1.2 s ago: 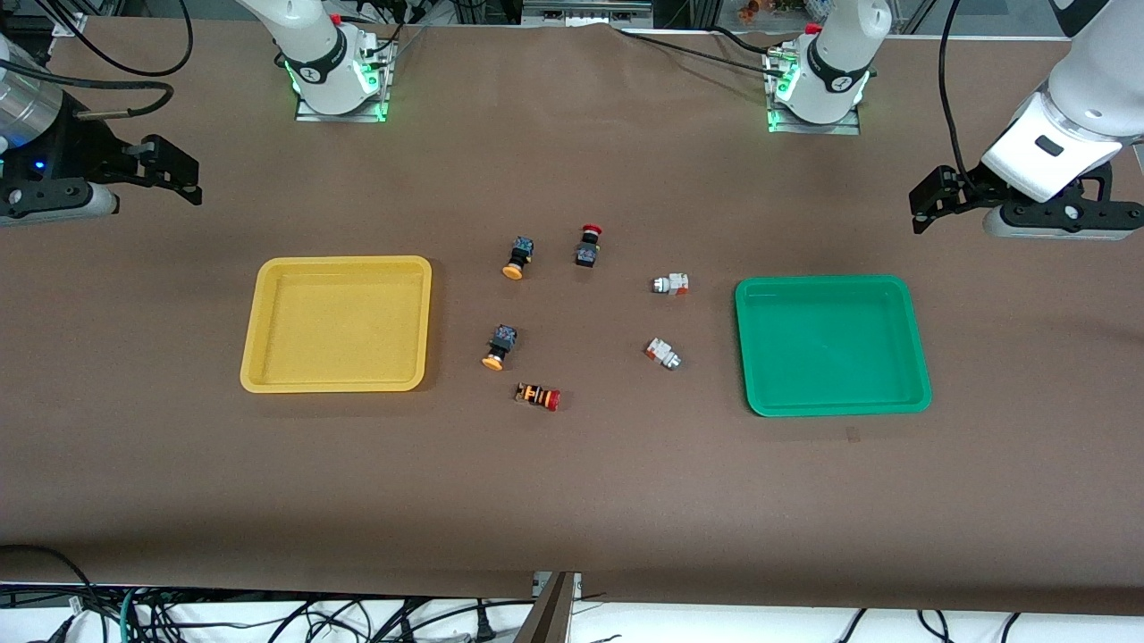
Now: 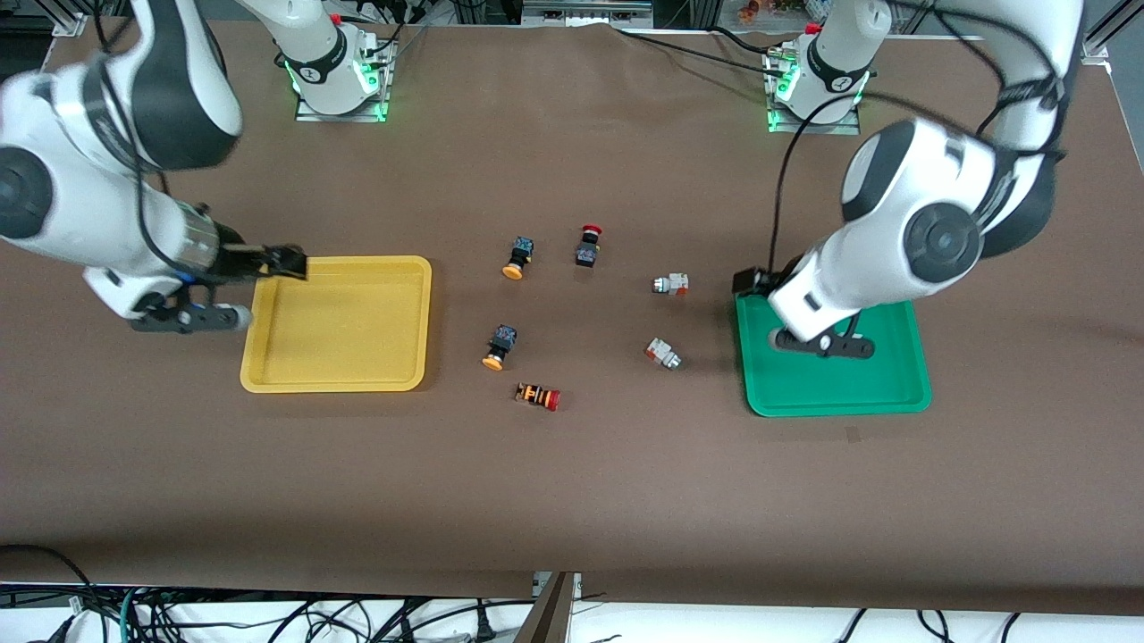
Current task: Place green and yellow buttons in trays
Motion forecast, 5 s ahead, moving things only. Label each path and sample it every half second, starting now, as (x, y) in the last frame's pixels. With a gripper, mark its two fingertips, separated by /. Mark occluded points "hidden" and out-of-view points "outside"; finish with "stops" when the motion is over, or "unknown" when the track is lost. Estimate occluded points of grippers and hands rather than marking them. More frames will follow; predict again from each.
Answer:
yellow-capped black button: (518, 257) (518, 257) (518, 257) (518, 257) (517, 256) (407, 284) (324, 308) (325, 311) hidden (325, 316) (325, 316)
white-bodied green button: (663, 354) (663, 354) (663, 354) (663, 354) hidden hidden hidden (801, 355) stops
robot's left gripper: (742, 293)/(798, 299) (659, 348)/(703, 328) (648, 371)/(682, 347) (650, 360)/(663, 351) (699, 351)/(715, 345) (794, 354)/(811, 355) (775, 348)/(817, 361) (727, 302)/(757, 344) (674, 265)/(689, 310) (668, 258)/(680, 301) (669, 264)/(677, 293)
robot's right gripper: (246, 277)/(305, 276) (406, 288)/(453, 302) (478, 268)/(518, 285) (494, 253)/(535, 268) (509, 252)/(528, 259) (397, 293)/(419, 296) (315, 312)/(336, 313) (325, 332)/(371, 337) (444, 329)/(485, 347) (475, 336)/(514, 358) (484, 340)/(518, 358)

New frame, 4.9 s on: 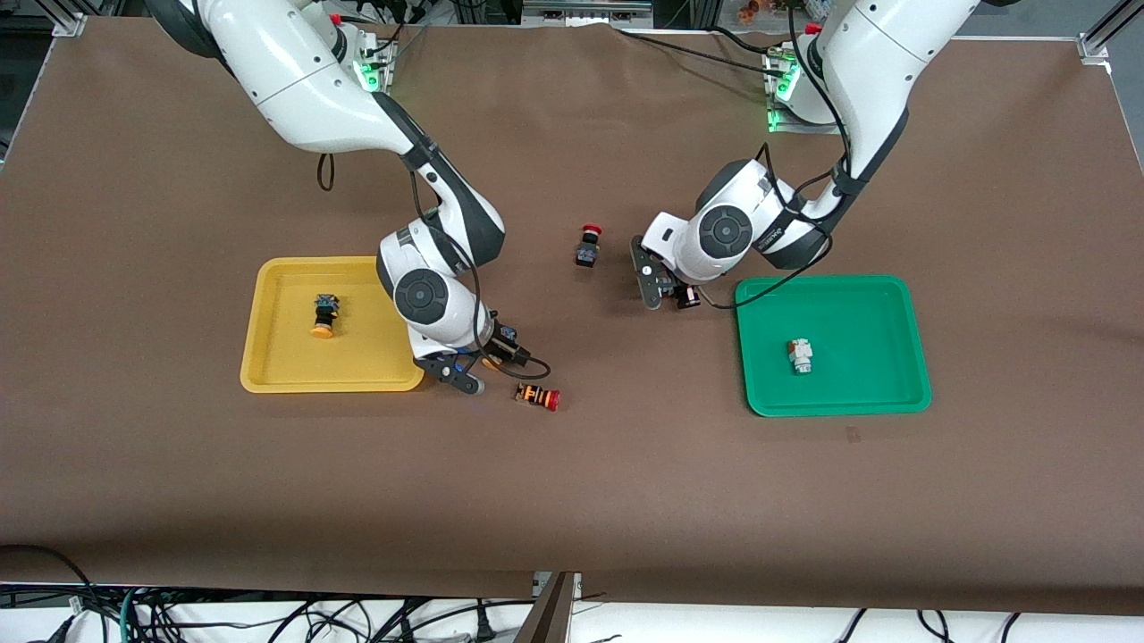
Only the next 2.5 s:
yellow-capped black button: (500, 347) (489, 345) (380, 335) (368, 322) stops
white-bodied green button: (670, 284) hidden hidden hidden (829, 330) (829, 330)
robot's left gripper: (669, 261)/(678, 296) (682, 271)/(687, 288) (781, 276)/(791, 293) (858, 323)/(868, 338) (854, 333)/(876, 363) (897, 298)/(954, 337)
robot's right gripper: (482, 338)/(520, 358) (480, 346)/(498, 354) (371, 340)/(392, 342) (352, 324)/(381, 325) (243, 304)/(303, 300) (155, 230)/(225, 224)

